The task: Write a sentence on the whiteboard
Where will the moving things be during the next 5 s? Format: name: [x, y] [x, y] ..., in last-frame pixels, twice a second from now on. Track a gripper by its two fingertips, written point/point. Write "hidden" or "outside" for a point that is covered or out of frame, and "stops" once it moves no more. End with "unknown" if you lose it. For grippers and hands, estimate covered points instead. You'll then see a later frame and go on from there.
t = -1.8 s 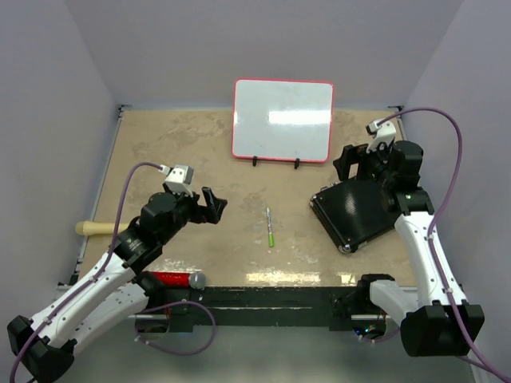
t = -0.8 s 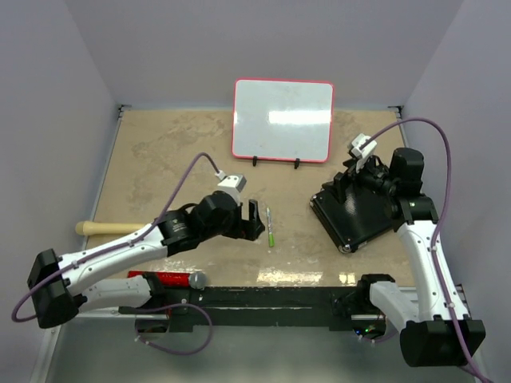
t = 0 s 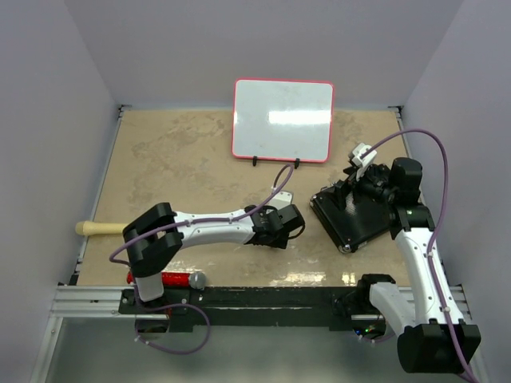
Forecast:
white marker pen: hidden hidden hidden [285, 214] [291, 219] [292, 219] [292, 219] [291, 215] [291, 213] [292, 212] [297, 199]
robot's left gripper: [267, 236]/[280, 239] [267, 237]/[273, 239] [270, 237]/[273, 238] [269, 225]/[271, 227] [274, 227]/[275, 230] stops
robot's right gripper: [324, 191]/[344, 170] [324, 191]/[344, 170] [324, 191]/[343, 170] [318, 220]/[317, 191] [301, 231]/[292, 205] [295, 224]/[291, 211] [294, 225]/[290, 213] [291, 223]/[288, 214] [288, 221]/[286, 213] stops

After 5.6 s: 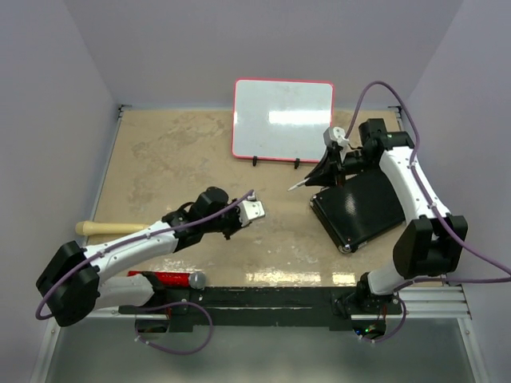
red-framed whiteboard: [283, 120] [283, 120] [283, 120] [283, 120] [283, 120] [283, 119] [285, 114] [281, 95] [274, 87] [256, 133] [251, 175]
white marker pen: [304, 183] [312, 180] [315, 178] [318, 178] [320, 180] [322, 180] [323, 180] [323, 180] [323, 181] [327, 183] [312, 195]
wire easel stand: [275, 146] [275, 146] [275, 146] [275, 146] [275, 146] [276, 146] [277, 145] [274, 142] [274, 142] hidden [271, 132]
robot's left gripper: [247, 221]/[248, 223] [248, 224]/[250, 225] [237, 203]/[257, 209] [217, 141]/[233, 141] [228, 129]/[234, 127] [241, 120]/[243, 120] [245, 117]/[245, 117] [241, 93]/[241, 93] [231, 85]/[231, 85] [209, 143]/[209, 143] [212, 178]/[213, 178]
robot's right gripper: [306, 182]/[305, 179] [312, 181]/[313, 179] [315, 178]/[316, 176] [318, 178]/[319, 176] [320, 180]/[321, 178] [322, 181]/[323, 179] [323, 181]/[324, 179] [323, 181]/[324, 179] [325, 180]/[325, 178] [329, 184]/[330, 181] [313, 196]/[313, 193]

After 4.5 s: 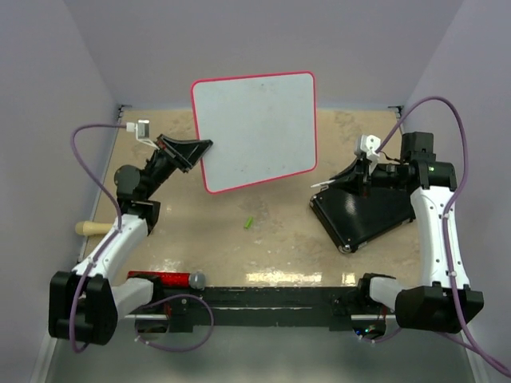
red-framed whiteboard: [256, 131] [251, 174] [251, 185] [253, 192] [256, 196] [256, 199] [250, 185] [253, 174] [252, 177] stops
white marker pen: [328, 183] [313, 195] [289, 195] [273, 181] [267, 183] [266, 183] [263, 177] [262, 168] [257, 164] [247, 168] [242, 170]
robot's left gripper: [209, 139]/[210, 139] [212, 177]/[212, 177] [212, 192]/[213, 193] [214, 200]/[215, 200] [216, 204]/[216, 204] [216, 208]/[216, 208] [212, 195]/[212, 195] [217, 184]/[218, 184] [217, 188]/[218, 188] stops
robot's right gripper: [330, 183]/[330, 180] [314, 196]/[314, 193] [290, 194]/[290, 191] [273, 180]/[273, 177] [267, 182]/[267, 180] [266, 183]/[267, 181] [263, 177]/[264, 175] [264, 167]/[265, 165] [254, 163]/[255, 161] [242, 165]/[244, 163] [241, 167]/[243, 166]

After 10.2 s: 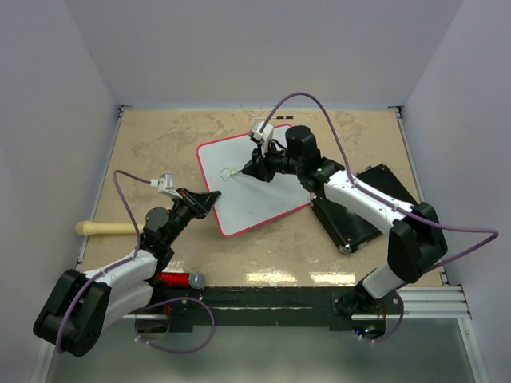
white marker pen: [246, 169] [252, 164] [254, 164] [253, 166] [253, 169] [254, 170] [255, 164] [255, 163] [261, 169] stops
robot's right gripper: [244, 169]/[245, 166] [251, 162]/[252, 160] [251, 163]/[253, 161] [250, 163]/[251, 161] [250, 167]/[251, 164] [252, 171]/[253, 169] [252, 162]/[254, 160] [253, 164]/[254, 162] [258, 170]/[259, 168] [260, 166]/[261, 163] [260, 166]/[262, 164]

